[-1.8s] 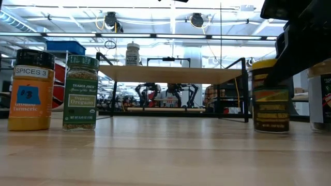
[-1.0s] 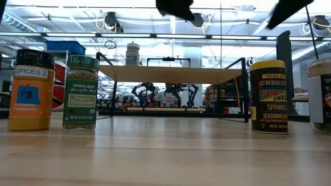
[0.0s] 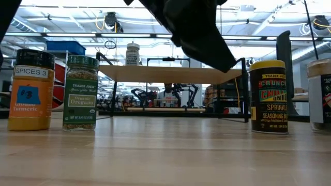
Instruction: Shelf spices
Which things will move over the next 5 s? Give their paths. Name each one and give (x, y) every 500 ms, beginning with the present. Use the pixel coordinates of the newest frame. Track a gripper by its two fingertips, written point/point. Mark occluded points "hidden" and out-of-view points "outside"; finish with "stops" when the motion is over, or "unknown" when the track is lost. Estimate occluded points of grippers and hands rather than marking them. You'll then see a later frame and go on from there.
yellow-lidded chili onion seasoning can: (269, 97) (269, 97) (269, 97) (269, 97) (270, 97) (275, 97) (278, 97) stops
furikake seasoning jar: (328, 95) (328, 95) (320, 96) stops
robot's left gripper: (227, 69)/(232, 64) (228, 70)/(232, 67) (235, 64)/(239, 58) (236, 86)/(242, 81) (247, 94)/(255, 91) (249, 92)/(259, 89) (250, 88)/(261, 85) (238, 39)/(246, 29) outside (139, 9)/(141, 5) (133, 35)/(133, 31)

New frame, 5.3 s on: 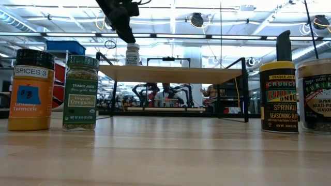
white-labeled bagel seasoning jar: (132, 56) (132, 56) (132, 56) (134, 52) (142, 32) (150, 12) (157, 0) (161, 0) (164, 0) stops
robot's left gripper: (135, 46)/(134, 42) (135, 52)/(133, 46) (135, 53)/(133, 48) (136, 55)/(135, 51) (138, 31)/(136, 25) outside outside outside outside stops

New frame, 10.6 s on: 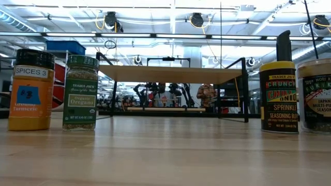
furikake seasoning jar: (319, 96) (319, 96) (319, 96) (319, 96) (319, 96) (317, 96) (313, 97) (306, 97) (301, 98) stops
white-labeled bagel seasoning jar: hidden hidden hidden (327, 8) hidden hidden hidden (329, 84) (329, 84) hidden hidden
robot's right gripper: outside outside outside/(321, 4) outside outside outside outside outside outside outside outside

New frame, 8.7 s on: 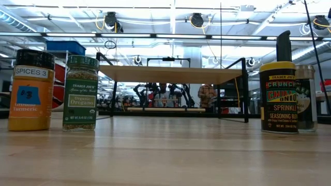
robot's left gripper: outside outside outside outside outside outside (109, 41)/(108, 49) (111, 50)/(109, 63) (108, 53)/(107, 65) (118, 33)/(119, 43) (129, 9)/(131, 7)
robot's right gripper: outside outside outside/(327, 85) (314, 85)/(308, 87) (301, 51)/(298, 56) (243, 6)/(243, 8) (224, 19)/(225, 16) (218, 24)/(220, 20) (217, 24)/(219, 20) (219, 20)/(219, 17) (235, 5)/(230, 10)

